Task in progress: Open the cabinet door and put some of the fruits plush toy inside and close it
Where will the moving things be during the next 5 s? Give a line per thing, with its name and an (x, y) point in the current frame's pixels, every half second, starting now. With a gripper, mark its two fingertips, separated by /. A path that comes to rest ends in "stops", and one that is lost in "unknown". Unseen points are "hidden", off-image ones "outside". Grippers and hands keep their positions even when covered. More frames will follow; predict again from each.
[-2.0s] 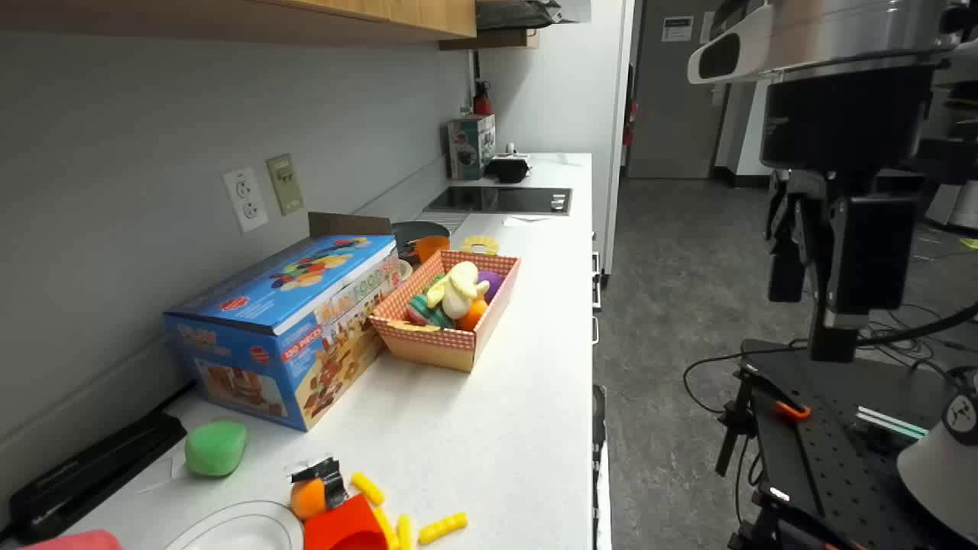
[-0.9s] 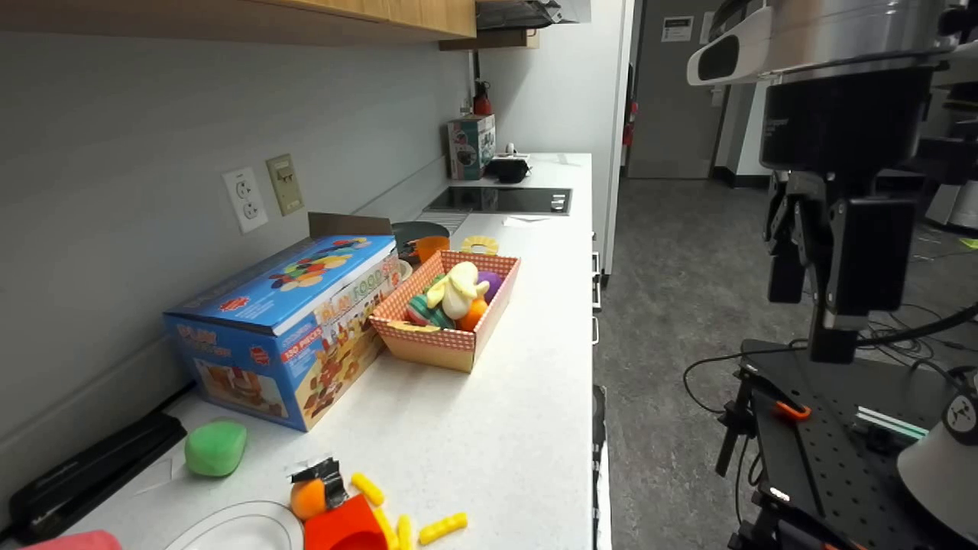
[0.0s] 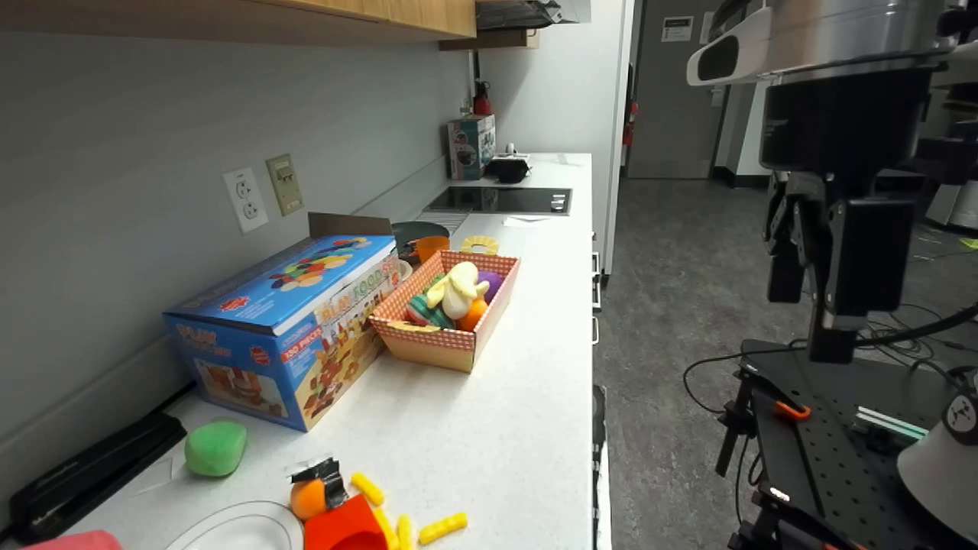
gripper: (782, 301)/(821, 357) (740, 209)/(764, 278) (719, 152)/(727, 221) (711, 117)/(704, 160) (732, 31)/(711, 28) (728, 41)/(706, 42) outside outside outside outside outside

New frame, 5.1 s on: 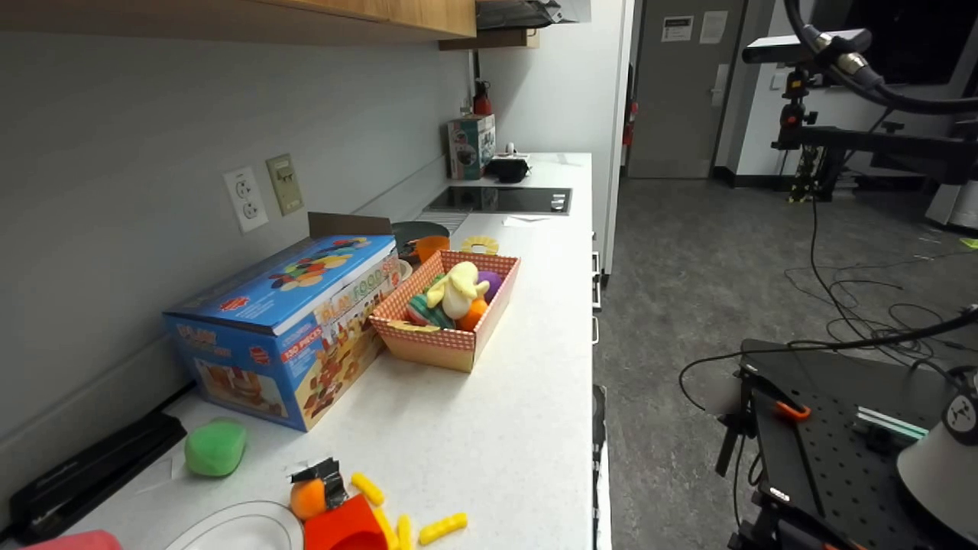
wooden cabinet door: (434, 14) (434, 14) (437, 14) (453, 13) (470, 13) (484, 12) (489, 12) (496, 12) (524, 12) (532, 12) (534, 12)

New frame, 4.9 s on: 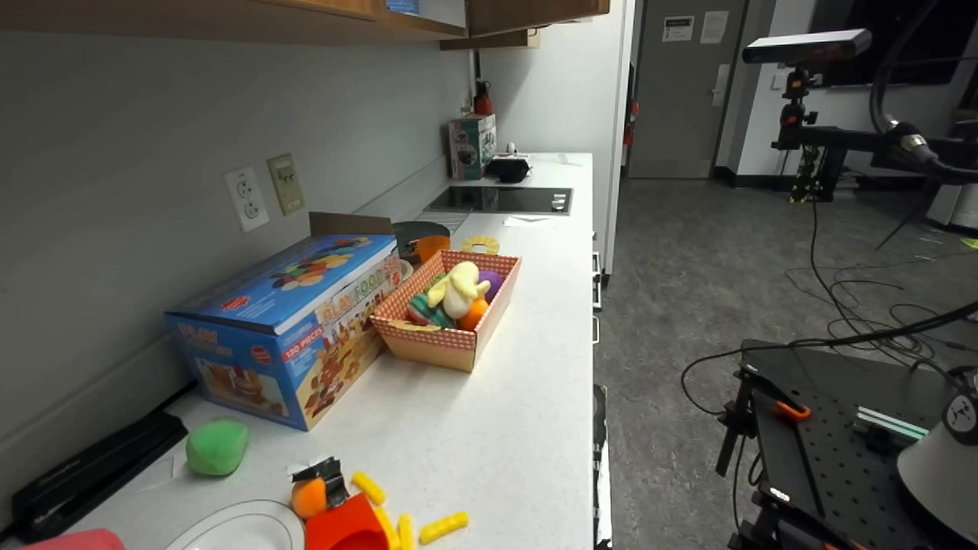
wooden cabinet door: (535, 12) (532, 12) (532, 12) (537, 12) (542, 12) (544, 12) (544, 12) (545, 12) (554, 12) (570, 12) (575, 13)

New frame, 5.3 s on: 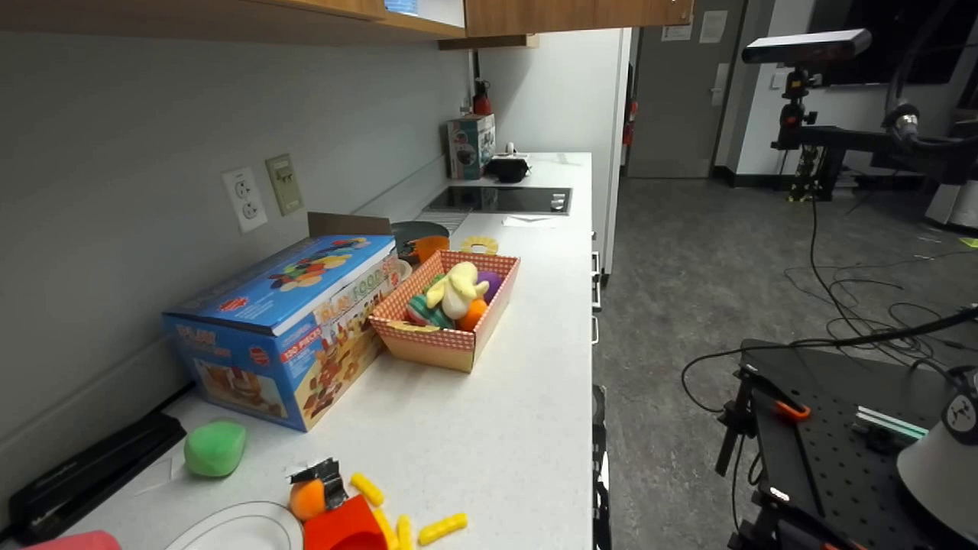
gripper: outside outside outside outside (572, 65)/(558, 72) (518, 169)/(496, 175) (509, 198)/(482, 205) (502, 222)/(470, 224) (488, 259)/(448, 254) (478, 280)/(436, 271) (464, 278)/(439, 272)

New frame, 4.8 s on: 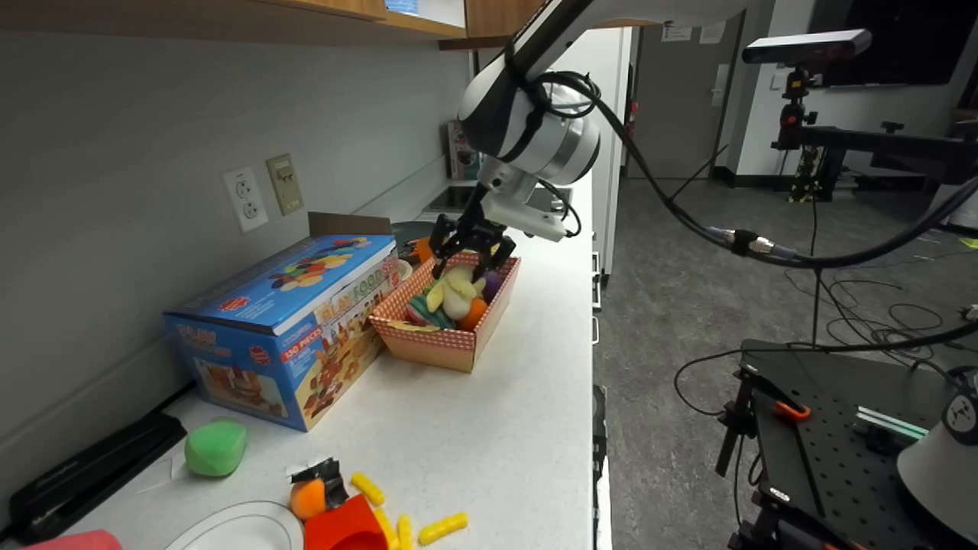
yellow peeled banana plush: (455, 292) (453, 259) (445, 189) (442, 135) (438, 127) (469, 92) (477, 18) hidden hidden (402, 4) (402, 3)
gripper: (471, 284)/(436, 277) (453, 252)/(442, 249) (444, 165)/(439, 162) (445, 105)/(441, 102) (437, 104)/(433, 100) (465, 78)/(460, 75) outside outside outside outside outside

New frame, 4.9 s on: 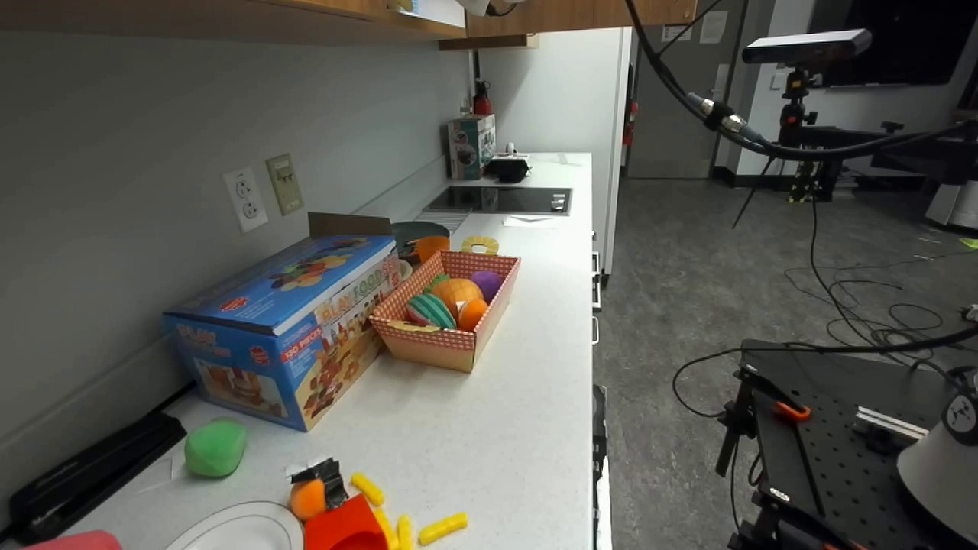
yellow peeled banana plush: (402, 3) (402, 4) (400, 5) (408, 6) (444, 67) (515, 275) hidden hidden hidden hidden hidden
gripper: outside outside outside outside outside outside outside outside outside (536, 3)/outside (509, 114)/(474, 111)

